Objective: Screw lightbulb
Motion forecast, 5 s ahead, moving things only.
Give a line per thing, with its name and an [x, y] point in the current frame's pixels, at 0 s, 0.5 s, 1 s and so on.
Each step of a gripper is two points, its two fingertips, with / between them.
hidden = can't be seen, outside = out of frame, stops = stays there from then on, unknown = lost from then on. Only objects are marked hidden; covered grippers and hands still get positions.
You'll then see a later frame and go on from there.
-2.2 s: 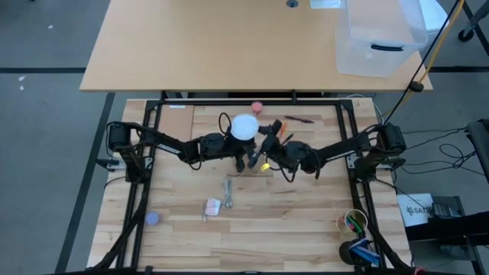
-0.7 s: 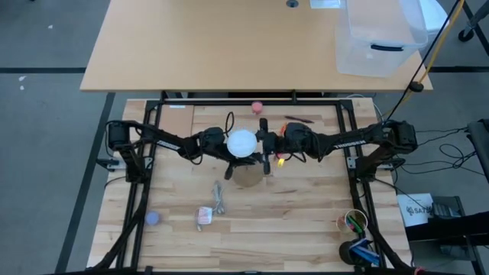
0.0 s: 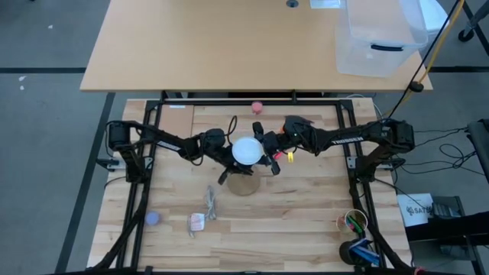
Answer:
white globe lightbulb: [247, 150] [247, 155] [248, 159] [246, 161] [248, 160] [249, 160] [251, 160] [252, 159] [254, 154] [256, 143] [258, 136]
lamp with round wooden base: [244, 180] [241, 184] [242, 185] [246, 186] [246, 186] [246, 186] [247, 186] [248, 186] [250, 182] [254, 171] [256, 165]
bundled power cord with tag: [204, 210] [201, 213] [200, 213] [202, 212] [202, 212] [202, 212] [202, 212] [203, 212] [207, 211] [218, 208] [224, 206]
robot's left gripper: [250, 178]/[250, 179] [248, 181]/[248, 182] [249, 185]/[248, 186] [253, 185]/[252, 186] [253, 184]/[252, 185] [253, 184]/[252, 185] [254, 183]/[253, 184] [257, 179]/[256, 181] [259, 176]/[258, 177] [263, 159]/[263, 161] [263, 153]/[264, 154]
robot's right gripper: [244, 160]/[240, 151] [244, 163]/[239, 154] [246, 169]/[240, 160] [245, 172]/[238, 161] [248, 175]/[238, 159] [260, 166]/[252, 150] [280, 155]/[280, 140] [282, 174]/[285, 162] [263, 175]/[269, 164] [260, 172]/[268, 161] [257, 159]/[269, 145]

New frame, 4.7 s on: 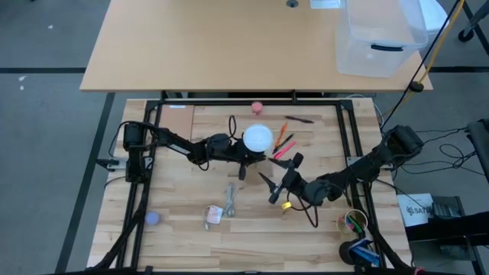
white globe lightbulb: [258, 138] [258, 135] [258, 133] [257, 131] [256, 132] [254, 136] [251, 147] [251, 158] [244, 163] [245, 167] [247, 167]
lamp with round wooden base: [256, 166] [257, 164] [257, 163] [258, 163] [257, 163] [254, 166] [250, 176] [247, 184] [243, 189] stops
bundled power cord with tag: [222, 206] [225, 205] [227, 204] [228, 204] [228, 204] [226, 207] [219, 213] [211, 218] [206, 223] stops
robot's left gripper: [264, 157]/[264, 158] [263, 151]/[263, 152] [263, 150]/[263, 151] [263, 150]/[263, 151] [263, 151]/[263, 152] [263, 160]/[263, 162] [258, 174]/[258, 175] [253, 184]/[252, 185] [249, 189]/[248, 190] [248, 192]/[247, 193] [251, 188]/[251, 189]
robot's right gripper: [259, 171]/[268, 159] [257, 152]/[269, 140] [251, 142]/[262, 129] [249, 142]/[258, 129] [250, 139]/[255, 133] [248, 144]/[252, 137] [245, 155]/[247, 147] [245, 167]/[244, 158] [240, 172]/[238, 163] [241, 177]/[238, 169] [243, 179]/[238, 168]

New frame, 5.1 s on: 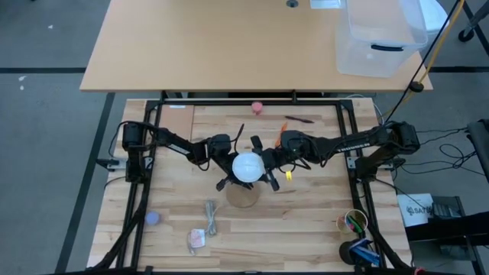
white globe lightbulb: [248, 167] [251, 161] [256, 154] [257, 149] [259, 140] [259, 135] [257, 135] [256, 136] [254, 140] [253, 148] [253, 157]
lamp with round wooden base: [243, 192] [246, 190] [251, 183] [254, 179] [257, 172] [258, 166] [258, 165] [257, 165] [255, 168] [252, 176] [247, 185]
bundled power cord with tag: [204, 226] [208, 225] [216, 221] [222, 218] [234, 214] [242, 212] [242, 212] [242, 212] [241, 215] [237, 223] [230, 232]
robot's left gripper: [252, 188]/[251, 189] [255, 183]/[254, 184] [260, 175]/[259, 176] [262, 170]/[262, 171] [265, 157]/[265, 158] [264, 150]/[265, 151] [264, 150]/[264, 151] [264, 151]/[265, 152] [265, 160]/[265, 161] [261, 173]/[261, 174] [255, 185]/[254, 186]
robot's right gripper: [243, 180]/[238, 168] [253, 173]/[250, 157] [279, 159]/[283, 143] [281, 165]/[287, 151] [266, 166]/[273, 152] [254, 153]/[263, 141] [250, 140]/[260, 130] [249, 141]/[254, 135] [248, 146]/[252, 139] [246, 154]/[248, 146] [245, 164]/[245, 155]

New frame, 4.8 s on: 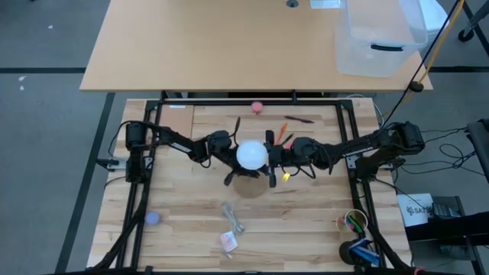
white globe lightbulb: [252, 154] [254, 162] [252, 167] [254, 168] [254, 167] [254, 163] [255, 159] [258, 151] [259, 137] [258, 126] [258, 126]
lamp with round wooden base: [249, 182] [244, 189] [244, 189] [245, 189] [246, 189] [249, 187] [251, 185] [254, 180] [258, 169] [258, 160] [258, 160]
bundled power cord with tag: [231, 229] [227, 237] [227, 238] [227, 238] [227, 237] [228, 235] [230, 233] [236, 226] [249, 216] [261, 209] [261, 209]
robot's left gripper: [257, 181]/[256, 182] [252, 189]/[251, 190] [252, 191]/[251, 192] [251, 192]/[250, 193] [256, 186]/[256, 187] [259, 181]/[259, 182] [259, 180]/[259, 181] [263, 172]/[263, 173] [265, 154]/[265, 155] [263, 145]/[263, 146] [262, 145]/[263, 146]
robot's right gripper: [245, 161]/[245, 153] [246, 169]/[244, 160] [245, 174]/[242, 165] [248, 179]/[244, 170] [247, 177]/[243, 167] [247, 177]/[241, 161] [260, 168]/[255, 150] [271, 164]/[271, 148] [267, 158]/[272, 143] [258, 150]/[266, 137] [254, 141]/[262, 128]

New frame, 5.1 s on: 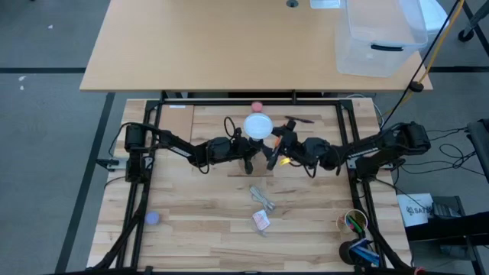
white globe lightbulb: [258, 126] [257, 126] [255, 127] [254, 127] [253, 131] [253, 138] [254, 145] [254, 150] [253, 152] stops
lamp with round wooden base: [258, 160] [258, 160] [257, 161] [256, 162] [255, 164] [254, 169] [253, 174] [252, 177] [250, 179] stops
bundled power cord with tag: [261, 209] [261, 209] [261, 209] [261, 209] [260, 211] [259, 216] [257, 222] [257, 226] stops
robot's left gripper: [262, 145]/[263, 146] [262, 145]/[263, 146] [263, 146]/[263, 147] [263, 149]/[264, 150] [264, 155]/[264, 156] [263, 162]/[263, 164] [261, 171]/[260, 172] [260, 173]/[260, 174] [258, 177]/[258, 178] [259, 176]/[258, 177] [256, 180]/[256, 181]
robot's right gripper: [254, 140]/[262, 127] [251, 136]/[257, 122] [250, 134]/[255, 124] [250, 136]/[254, 127] [249, 141]/[251, 133] [250, 145]/[252, 136] [250, 152]/[250, 143] [251, 158]/[249, 148] stops

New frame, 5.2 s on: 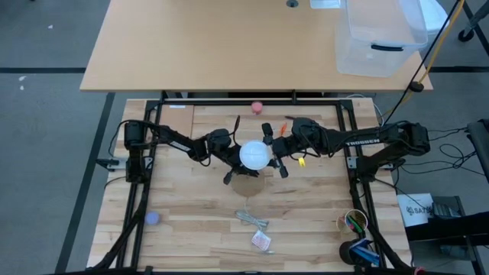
white globe lightbulb: [254, 155] [256, 157] [254, 152] [254, 151] [254, 151] [257, 150] [258, 141] [259, 132] [259, 130] [251, 136] [247, 139]
lamp with round wooden base: [248, 181] [247, 181] [251, 176] [251, 177] [251, 177] [252, 176] [254, 170] [256, 163] [256, 163] [252, 169] [250, 173]
bundled power cord with tag: [257, 228] [256, 231] [254, 226] [255, 227] [256, 228] [257, 226] [260, 219] [262, 212] [263, 210] [263, 217] [264, 221]
robot's left gripper: [256, 181]/[255, 182] [255, 182]/[254, 183] [262, 171]/[259, 179] [262, 172]/[260, 176] [261, 173]/[260, 174] [260, 172]/[260, 173] [262, 165]/[262, 166] [262, 154]/[262, 155] [262, 153]/[262, 154] [263, 160]/[262, 161] [261, 168]/[261, 169]
robot's right gripper: [252, 161]/[249, 151] [253, 163]/[249, 154] [252, 160]/[249, 150] [252, 161]/[249, 152] [251, 160]/[248, 150] [252, 163]/[248, 149] [249, 158]/[249, 144] [250, 145]/[256, 132] [252, 139]/[259, 127] [250, 141]/[254, 132] [247, 146]/[250, 136]

